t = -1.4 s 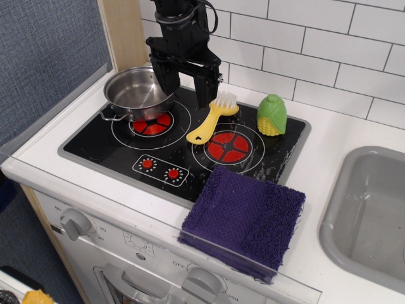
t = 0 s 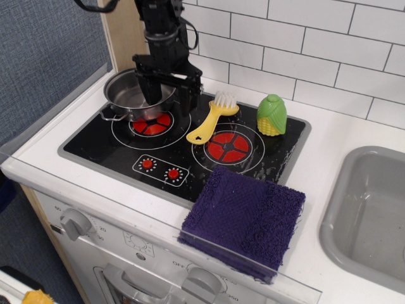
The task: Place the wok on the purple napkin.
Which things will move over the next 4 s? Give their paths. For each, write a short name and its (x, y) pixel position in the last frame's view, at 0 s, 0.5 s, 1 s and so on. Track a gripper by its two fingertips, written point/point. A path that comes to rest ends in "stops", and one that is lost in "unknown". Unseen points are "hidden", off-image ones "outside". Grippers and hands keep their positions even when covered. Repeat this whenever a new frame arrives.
silver metal wok: (140, 94) (143, 96) (140, 94) (174, 121) (223, 170) (239, 189) (248, 198) stops
black robot gripper: (153, 104)/(186, 115) (161, 106)/(179, 115) (163, 102)/(172, 108) (205, 140)/(215, 147) (254, 195)/(268, 203) (266, 221)/(280, 233) (272, 220)/(311, 248) (234, 183)/(286, 208) (225, 177)/(278, 200)

